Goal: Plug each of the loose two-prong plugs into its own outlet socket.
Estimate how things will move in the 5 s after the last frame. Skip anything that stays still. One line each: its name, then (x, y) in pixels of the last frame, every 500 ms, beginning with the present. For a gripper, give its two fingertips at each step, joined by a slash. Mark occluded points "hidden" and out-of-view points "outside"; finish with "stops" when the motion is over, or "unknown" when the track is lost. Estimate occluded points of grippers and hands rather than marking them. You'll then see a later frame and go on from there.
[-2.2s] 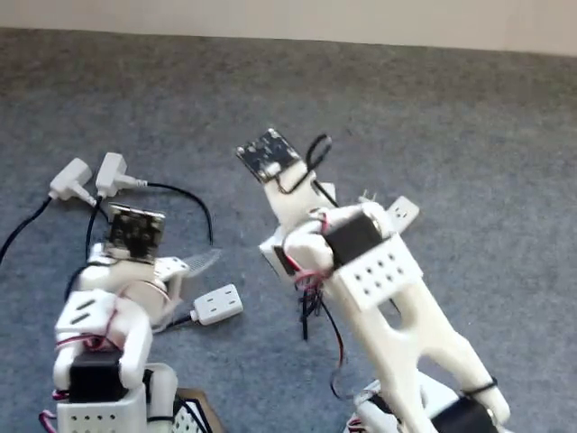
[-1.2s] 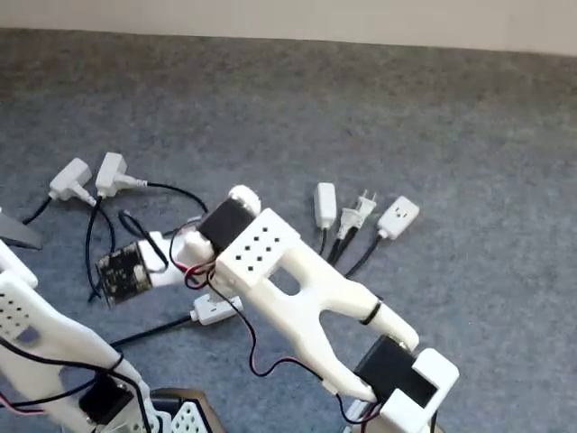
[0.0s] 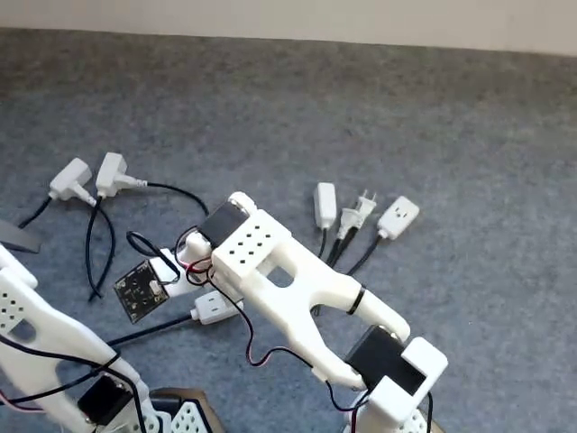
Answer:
left gripper: (2, 260)/(40, 247) (2, 260)/(40, 247) (2, 260)/(40, 247) (2, 260)/(40, 247) (2, 260)/(40, 247) (2, 260)/(40, 247) (4, 254)/(45, 243) (10, 227)/(59, 217) (76, 190)/(133, 195) (186, 229)/(233, 259) (203, 244)/(238, 269)
right gripper: (234, 304)/(227, 286) (231, 304)/(224, 286) (215, 305)/(209, 287) (214, 308)/(207, 290) (213, 311)/(206, 293) (212, 313)/(206, 295) (207, 305)/(204, 285) (205, 263)/(216, 234) (278, 192)/(324, 161) (369, 239)/(417, 226) (368, 303)/(406, 294)

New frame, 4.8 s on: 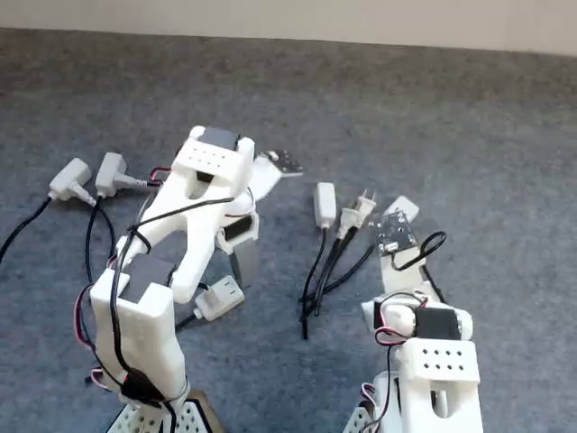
white outlet socket with black cord: (218, 299) hidden hidden hidden hidden hidden (161, 158) stops
white two-prong plug with black cord: (213, 295) hidden hidden hidden hidden hidden (158, 146) stops
white outlet socket with black cord: (325, 206) (325, 206) (325, 206) (325, 206) (325, 206) (325, 206) (325, 207) (327, 209) (289, 209) (274, 206) (276, 205)
left gripper: (212, 257)/(248, 285) (190, 225)/(222, 245) (169, 193)/(197, 206) (147, 161)/(171, 166) (174, 149)/(200, 156) (200, 138)/(230, 147) (238, 148)/(268, 158) (292, 192)/(320, 202) (274, 201)/(298, 202) (247, 188)/(267, 195) (241, 207)/(255, 216)
right gripper: (368, 302)/(406, 293) (368, 303)/(406, 294) (369, 304)/(407, 295) (370, 305)/(408, 296) (394, 304)/(432, 299) (418, 303)/(456, 303) (430, 301)/(468, 303) (422, 299)/(461, 299) (419, 298)/(457, 298) (417, 297)/(455, 297) (409, 296)/(447, 295)

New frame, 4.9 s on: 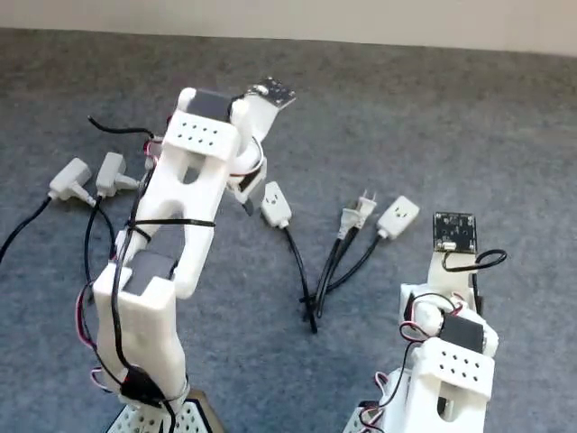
white outlet socket with black cord: (276, 206) (278, 204) (264, 201) (255, 202) (248, 206) (241, 210) stops
left gripper: (238, 207)/(252, 215) (255, 211)/(270, 219) (237, 209)/(252, 217) (226, 206)/(240, 214) (219, 203)/(233, 210) (212, 200)/(226, 206) (218, 194)/(235, 198) (223, 198)/(249, 201) (221, 203)/(258, 207) (214, 200)/(266, 200) (224, 207)/(260, 208)
right gripper: (411, 296)/(449, 295) (401, 298)/(439, 296) (399, 298)/(437, 295) (398, 298)/(435, 295) stops

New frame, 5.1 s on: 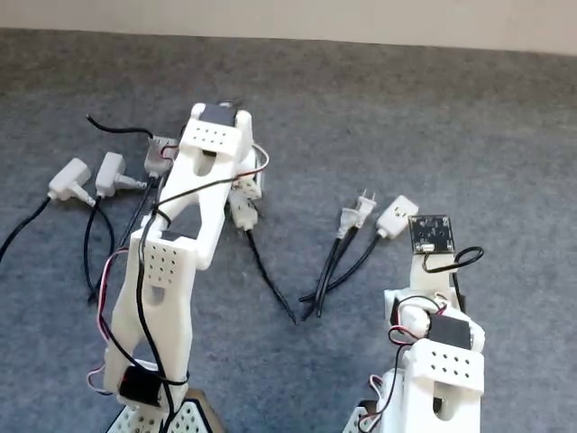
white outlet socket with black cord: (242, 207) (236, 253) (230, 299) (225, 334) (225, 325) (232, 329) (239, 333) (246, 336) stops
left gripper: (227, 209)/(258, 210) (227, 250)/(248, 262) (228, 290)/(237, 313) (229, 320)/(230, 353) (232, 312)/(234, 344) (212, 283)/(220, 305) (191, 254)/(206, 267) (171, 226)/(192, 229) (146, 223)/(168, 224) (165, 231)/(187, 232) (171, 233)/(192, 235)
right gripper: (394, 300)/(432, 297) (397, 300)/(434, 297) (399, 300)/(437, 298) (401, 300)/(439, 298) (399, 300)/(437, 298) (398, 292)/(437, 289) (398, 284)/(437, 280) (397, 275)/(437, 271) (340, 220)/(376, 222) (320, 219)/(356, 224) (317, 223)/(351, 226)

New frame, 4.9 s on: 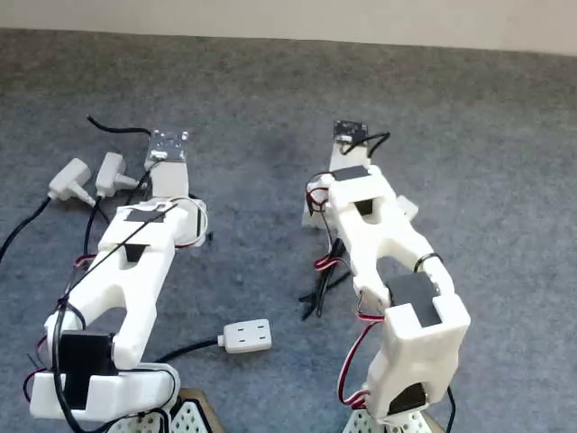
white two-prong plug with black cord: (347, 222) (333, 223) (321, 223) (311, 223) (315, 220) hidden hidden (279, 221) (282, 255) (283, 258) (278, 268)
white two-prong plug with black cord: (361, 208) (351, 206) (345, 205) stops
left gripper: (170, 233)/(192, 235) (173, 234)/(194, 236) (174, 235)/(196, 237) (175, 235)/(197, 237) (176, 235)/(197, 237) (176, 235)/(197, 237) (156, 201)/(191, 208) (128, 168)/(196, 181) (173, 171)/(242, 189) (203, 212)/(262, 234) (194, 227)/(256, 238)
right gripper: (319, 223)/(353, 226) (307, 225)/(339, 226) (296, 227)/(328, 226) (288, 230)/(320, 228) (306, 225)/(328, 225) (311, 228)/(329, 220) (308, 199)/(325, 189) (276, 220)/(295, 207) (278, 266)/(295, 252) (279, 268)/(296, 253) (274, 277)/(291, 263)

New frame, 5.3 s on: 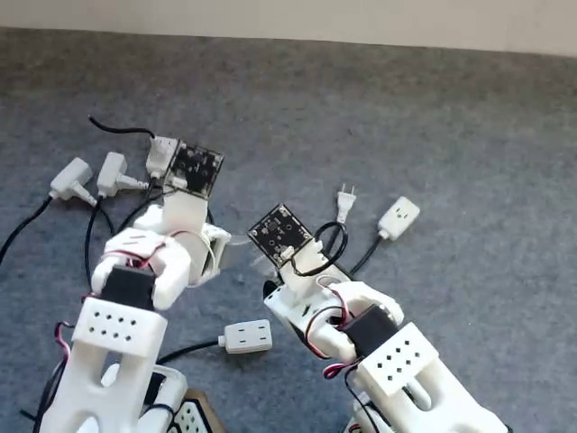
white two-prong plug with black cord: (275, 273) (272, 269) (270, 261) (273, 274) hidden hidden hidden hidden hidden hidden hidden
left gripper: (189, 236)/(252, 240) (193, 246)/(254, 256) (201, 255)/(257, 270) (189, 251)/(250, 259) (206, 258)/(262, 266) (152, 238)/(206, 241) (118, 224)/(173, 224) (115, 221)/(174, 222) (117, 221)/(176, 223) (122, 221)/(181, 225) (126, 221)/(186, 226)
right gripper: (270, 282)/(288, 268) (269, 280)/(286, 265) (269, 274)/(288, 258) (272, 286)/(290, 270) (270, 291)/(288, 276) (256, 313)/(269, 296) (245, 332)/(256, 314) (240, 345)/(250, 327) (235, 349)/(244, 331) (235, 346)/(245, 327) (234, 343)/(245, 325)

